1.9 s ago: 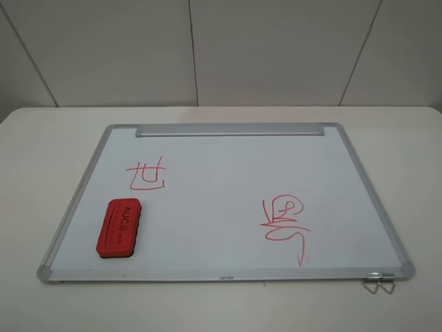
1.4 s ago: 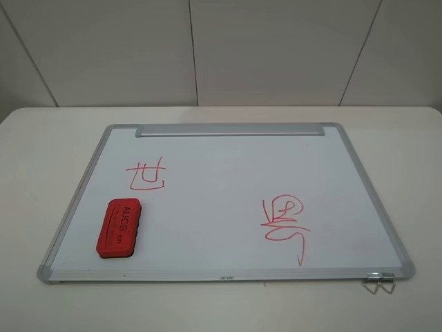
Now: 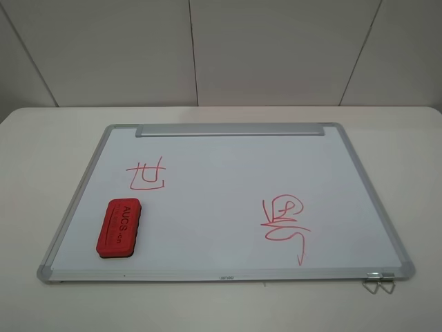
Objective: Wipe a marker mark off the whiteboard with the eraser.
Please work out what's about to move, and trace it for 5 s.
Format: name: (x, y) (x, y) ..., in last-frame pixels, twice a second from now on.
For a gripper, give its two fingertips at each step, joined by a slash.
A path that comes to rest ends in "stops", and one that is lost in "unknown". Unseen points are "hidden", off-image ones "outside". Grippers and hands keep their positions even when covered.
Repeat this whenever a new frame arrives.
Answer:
black robot gripper: outside outside (59, 170)/(101, 169) (83, 185)/(132, 189) (91, 204)/(140, 204) (93, 213)/(141, 214) (94, 223)/(142, 224) (95, 226)/(142, 228) (95, 228)/(142, 229) (96, 230)/(142, 231) (102, 226)/(140, 228)

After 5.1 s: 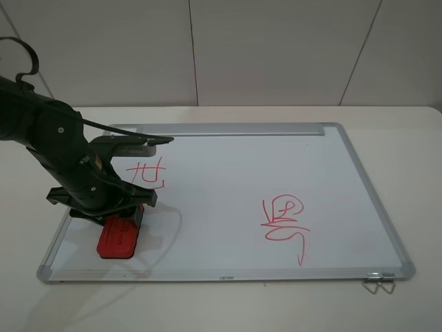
red whiteboard eraser: (120, 230) (121, 228) (128, 191) (127, 157) (136, 167) (155, 165) (186, 177) (162, 175) (137, 172) (117, 171) (175, 197)
black robot gripper: (104, 225)/(139, 226) (105, 224)/(139, 225) (112, 189)/(146, 187) (110, 159)/(141, 149) (120, 168)/(149, 161) (140, 166)/(169, 161) (171, 175)/(200, 174) (147, 173)/(177, 173) (123, 171)/(153, 172) (103, 170)/(133, 172) (162, 191)/(192, 198)

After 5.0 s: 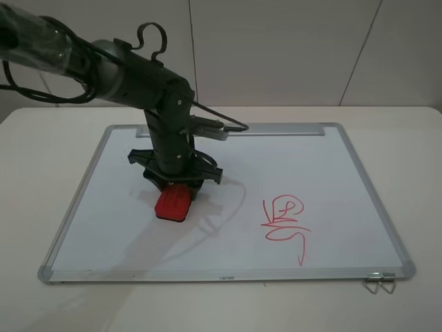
red whiteboard eraser: (176, 198) (159, 186) (141, 175) (119, 187) (111, 201) (102, 216) stops
black robot gripper: (164, 192)/(193, 199) (145, 182)/(178, 188) (126, 171)/(162, 176) (102, 179)/(141, 183) (92, 181)/(134, 184) (83, 184)/(127, 184) (57, 131)/(108, 128) outside outside outside outside

